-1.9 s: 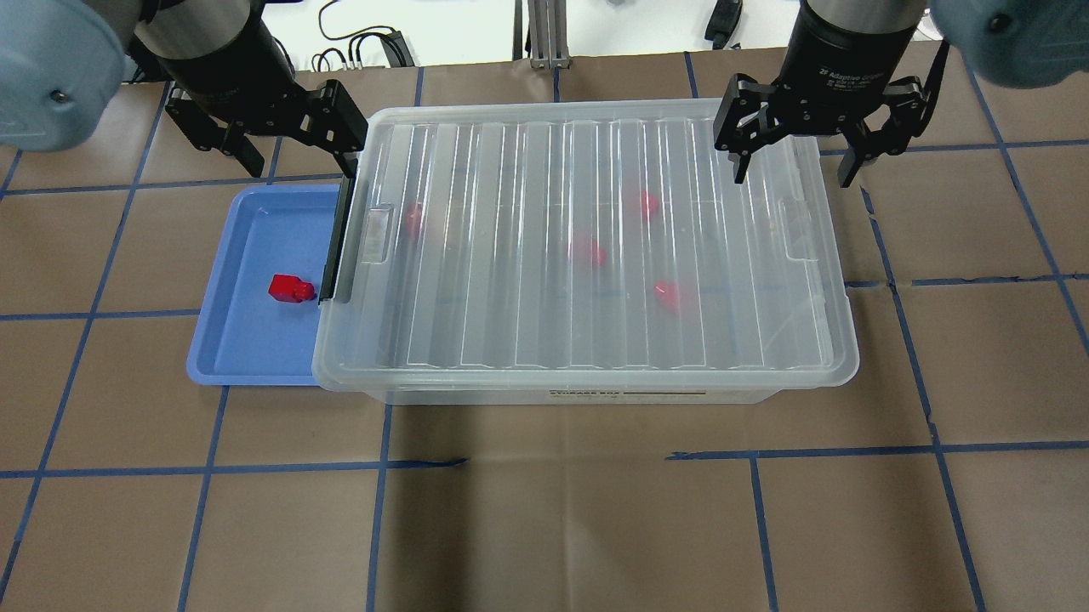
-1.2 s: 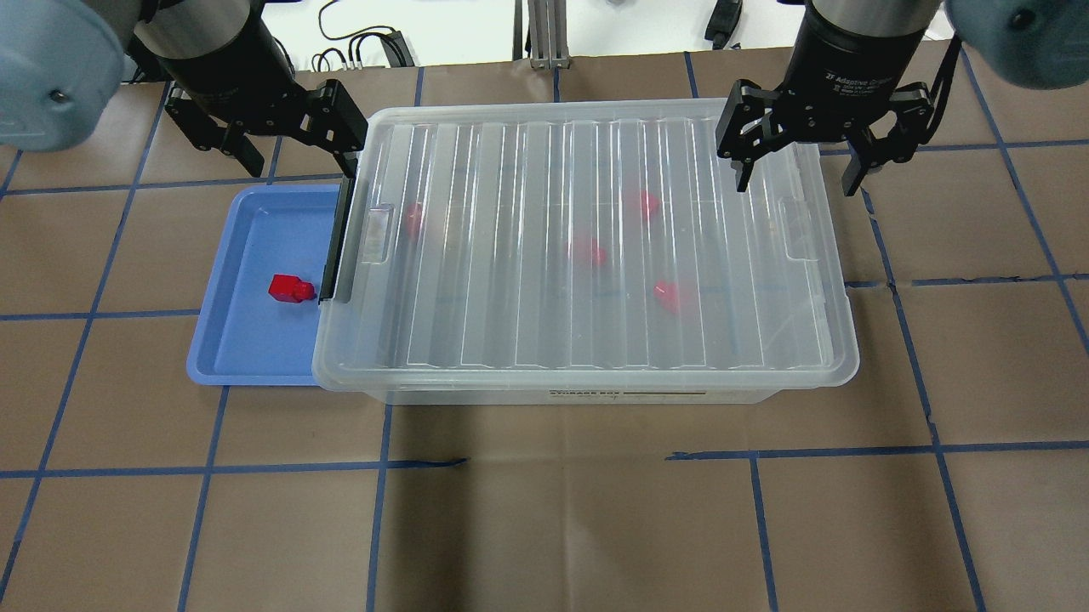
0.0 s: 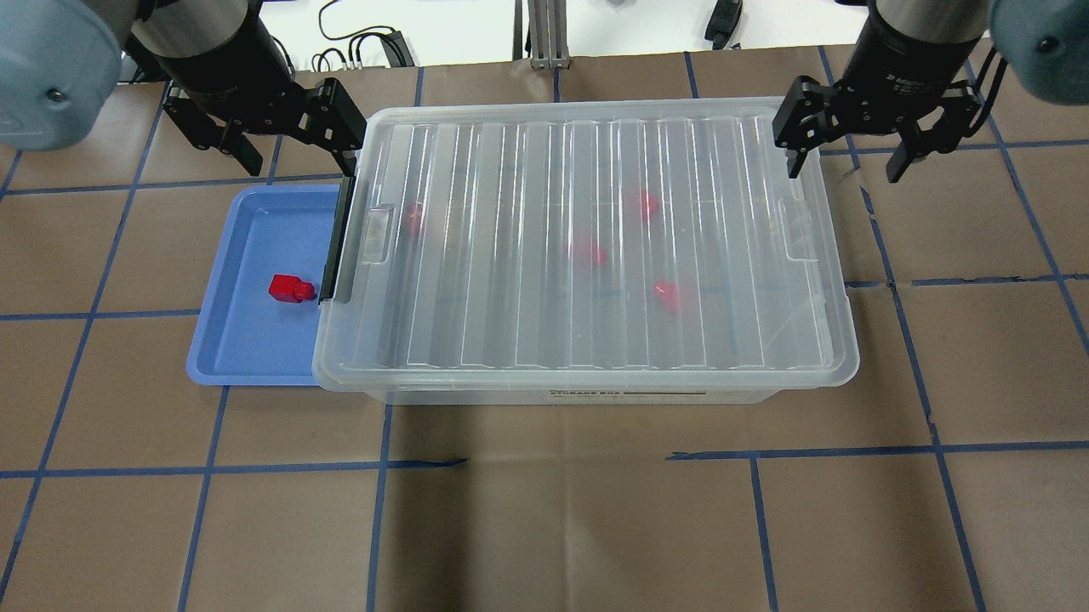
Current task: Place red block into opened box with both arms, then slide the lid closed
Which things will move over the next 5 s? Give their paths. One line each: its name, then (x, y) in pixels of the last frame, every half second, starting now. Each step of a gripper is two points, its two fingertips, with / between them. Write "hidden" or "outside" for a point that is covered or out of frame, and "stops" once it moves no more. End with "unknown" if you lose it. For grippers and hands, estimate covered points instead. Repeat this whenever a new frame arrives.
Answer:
clear plastic lid: (587, 241) (587, 241) (590, 240) (598, 240) (621, 238) (659, 235) (695, 234) (728, 232) (772, 234) (801, 236) (807, 236)
robot's left gripper: (263, 169)/(349, 169) (263, 169)/(349, 168) (263, 169)/(348, 168) (263, 169)/(348, 168) (263, 169)/(349, 169) (264, 171)/(349, 171) (268, 169)/(344, 191) (267, 159)/(322, 201) (277, 150)/(312, 206) (245, 147)/(253, 214) (208, 150)/(192, 214)
robot's right gripper: (793, 173)/(884, 177) (833, 197)/(916, 202) (824, 240)/(901, 244) (828, 260)/(905, 259) (847, 249)/(920, 238) (891, 239)/(964, 222) (924, 238)/(999, 224) (960, 236)/(1037, 224) (1006, 239)/(1087, 227) (1042, 243)/outside (1063, 226)/outside

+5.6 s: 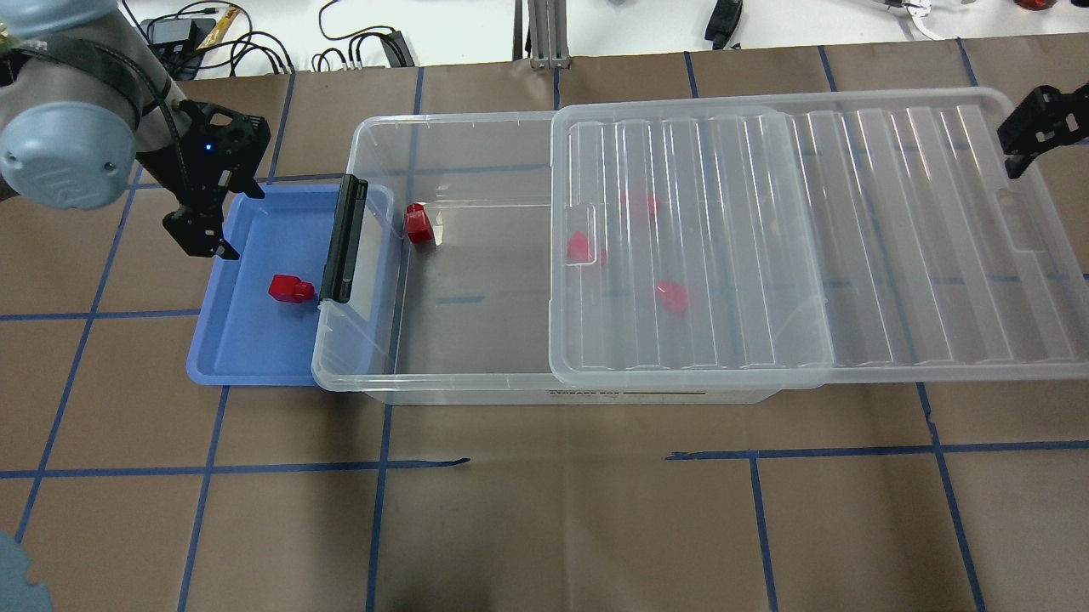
red block: (291, 289) (291, 289) (291, 289) (292, 286) (286, 274) (258, 234) (306, 231) (362, 233) (419, 234) (444, 275) (450, 293)
robot's left gripper: (255, 199)/(233, 255) (286, 234)/(266, 286) (293, 248)/(274, 297) (294, 264)/(277, 308) (286, 271)/(280, 289) (258, 228)/(250, 248) (240, 197)/(231, 218) (341, 181)/(336, 203) (412, 214)/(409, 236) (435, 265)/(433, 285) (443, 285)/(441, 305)
robot's right gripper: (1013, 170)/outside (857, 141)/(963, 140) (766, 159)/(869, 161) (750, 169)/(850, 171) (747, 185)/(845, 187) stops

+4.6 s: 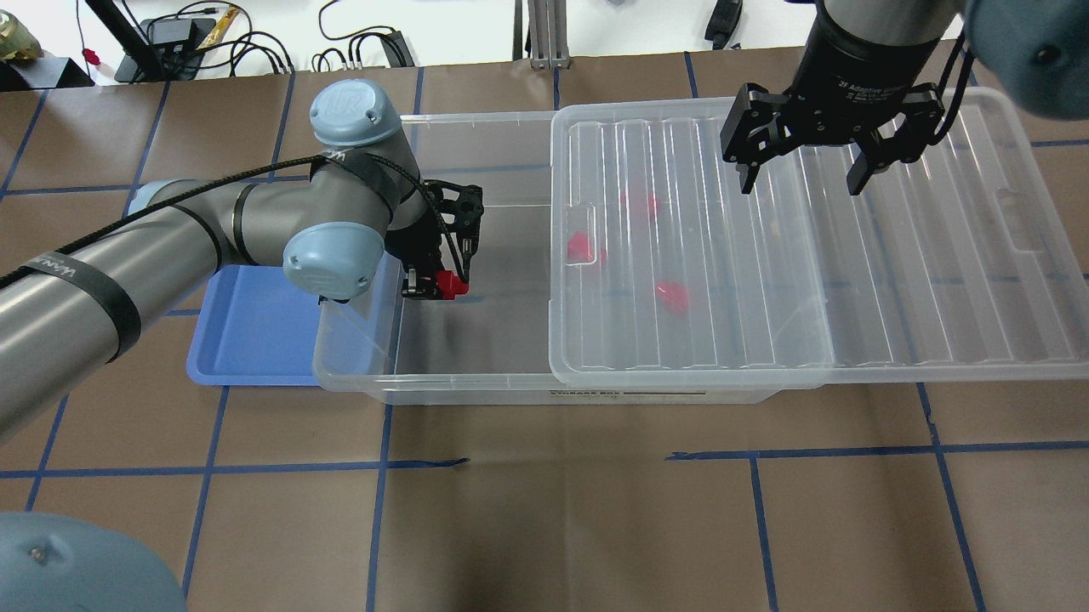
robot's left gripper: (438, 272)/(436, 292) (443, 283)/(441, 307) (434, 245)/(429, 299) (402, 200)/(394, 259) (351, 182)/(344, 248) (289, 177)/(302, 240) (252, 159)/(305, 204) (252, 161)/(332, 174) (255, 167)/(341, 161) stops
robot's right gripper: (748, 187)/(846, 188) (747, 188)/(846, 189) (750, 187)/(849, 189) (769, 179)/(867, 180) (909, 156)/(1006, 155) (1085, 165)/outside outside outside outside (1077, 267)/outside (1061, 270)/outside

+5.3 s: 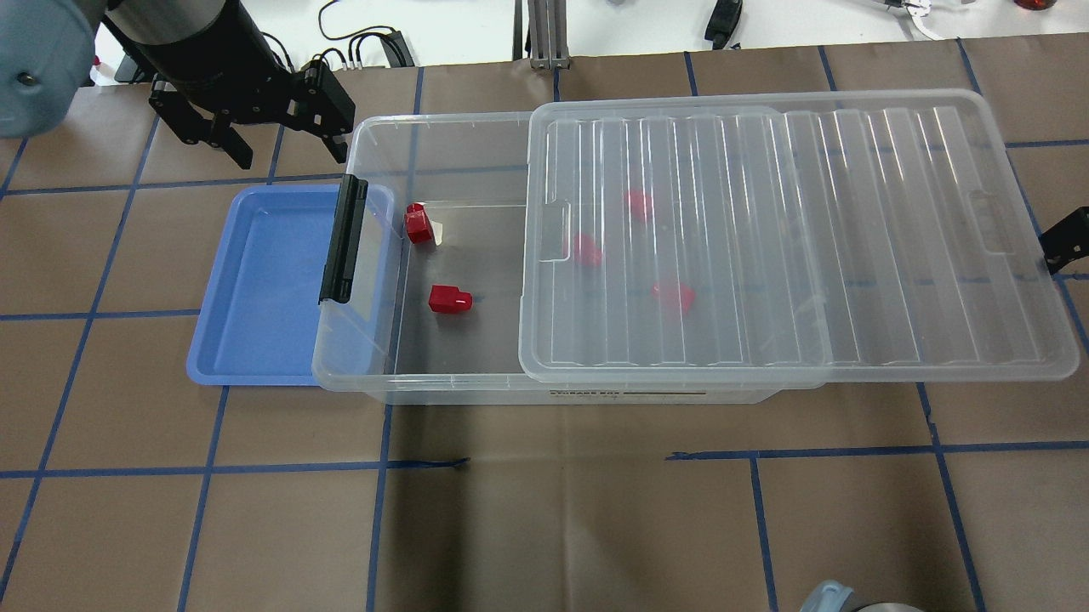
clear plastic lid: (781, 235) (763, 233) (739, 233) (716, 233) (697, 233) (679, 233) (661, 234) (643, 235) (625, 236) (606, 236) (594, 236)
robot's right gripper: (1050, 268)/outside (1026, 261)/outside (1005, 261)/(1082, 254) (980, 264)/(1054, 258) (960, 261)/(1033, 254) (938, 258)/(1010, 250) (917, 254)/(990, 248) (892, 252)/(966, 249) (883, 256)/(957, 254) (859, 258)/(933, 257) (844, 257)/(918, 257)

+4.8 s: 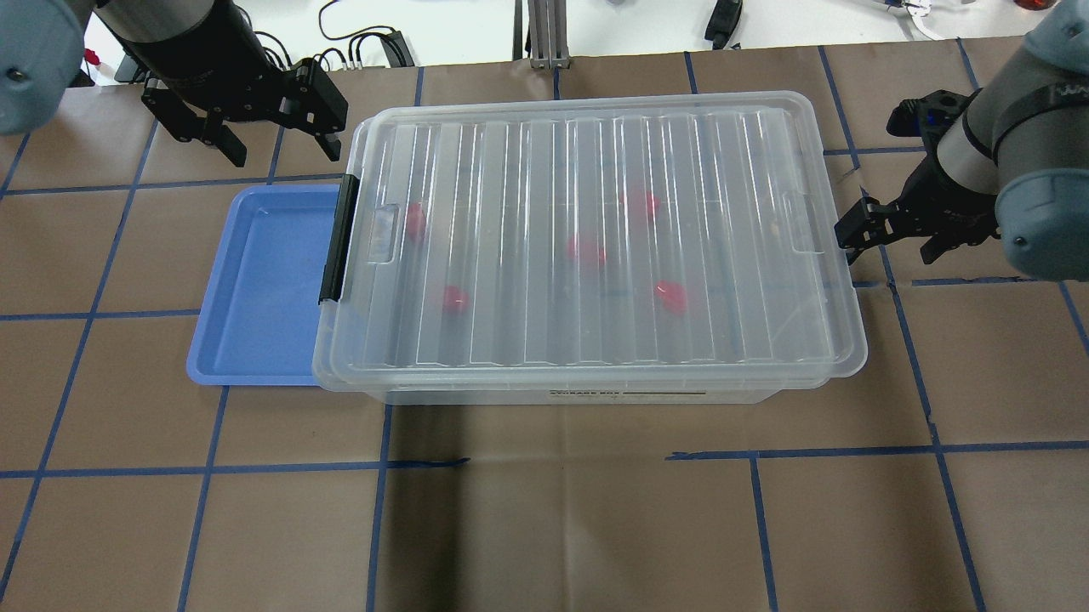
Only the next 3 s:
robot's right gripper: (849, 258)/(923, 257) (844, 254)/(918, 254) (856, 219)/(935, 218) (817, 176)/(909, 180) (741, 193)/(838, 196) (742, 203)/(839, 207) (749, 200)/(847, 205)

